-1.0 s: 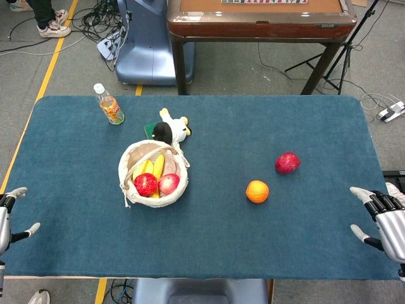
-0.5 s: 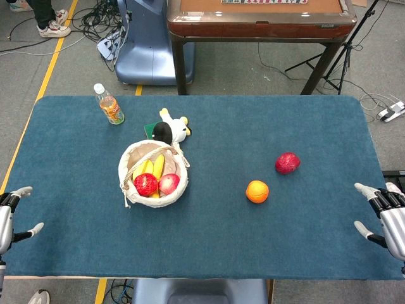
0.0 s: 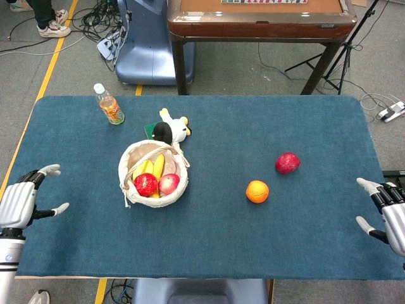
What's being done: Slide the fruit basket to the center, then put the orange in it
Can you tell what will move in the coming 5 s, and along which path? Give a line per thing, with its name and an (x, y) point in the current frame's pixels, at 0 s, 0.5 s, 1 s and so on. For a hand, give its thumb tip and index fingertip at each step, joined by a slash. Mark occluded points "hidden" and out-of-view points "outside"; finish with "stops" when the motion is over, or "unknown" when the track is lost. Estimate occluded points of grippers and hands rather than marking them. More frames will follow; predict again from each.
cloth-lined fruit basket: (154, 174) (154, 174) (154, 174) (154, 174) (153, 175) (159, 174) (179, 179) (200, 185) (211, 190) (214, 192) (214, 192)
left robot hand: (68, 205)/(59, 166) (113, 186)/(108, 146) (142, 183)/(132, 154) (155, 180)/(144, 154) (158, 176)/(145, 154) (166, 176)/(151, 154) (185, 181)/(172, 158) (205, 188)/(194, 164) (210, 193)/(204, 161) (199, 193)/(200, 147) (159, 186)/(156, 142)
right robot hand: (358, 218)/(358, 180) (359, 219)/(359, 181) (362, 220)/(363, 181) (364, 220)/(365, 182) (365, 221)/(367, 183) (364, 223)/(366, 185) (364, 225)/(366, 186) (367, 227)/(369, 189) (369, 228)/(372, 189) (369, 228)/(371, 189) (361, 227)/(361, 189)

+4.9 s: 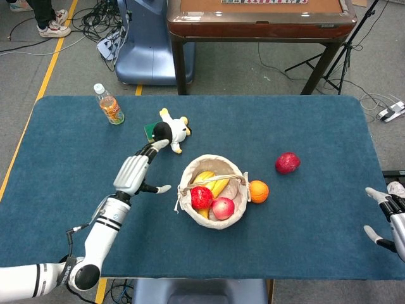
orange: (257, 191) (257, 191) (257, 191) (257, 191) (257, 191) (258, 190) (263, 194) (246, 204) (235, 209) (223, 198) (227, 188)
left robot hand: (170, 187)/(168, 142) (115, 185)/(107, 143) (82, 193)/(71, 151) (68, 199)/(57, 158) (65, 203)/(53, 161) (63, 206)/(51, 164) (64, 206)/(52, 164) (62, 206)/(50, 164) (61, 206)/(48, 164) (61, 206)/(49, 164) (58, 208)/(46, 166)
right robot hand: (365, 227)/(366, 189) (345, 227)/(339, 190) (320, 219)/(307, 185) (294, 208)/(280, 177) (271, 205)/(256, 176) (265, 200)/(254, 176) (271, 205)/(258, 179) (255, 214)/(239, 188) (245, 219)/(230, 193) (246, 218)/(229, 192) (272, 214)/(260, 192)

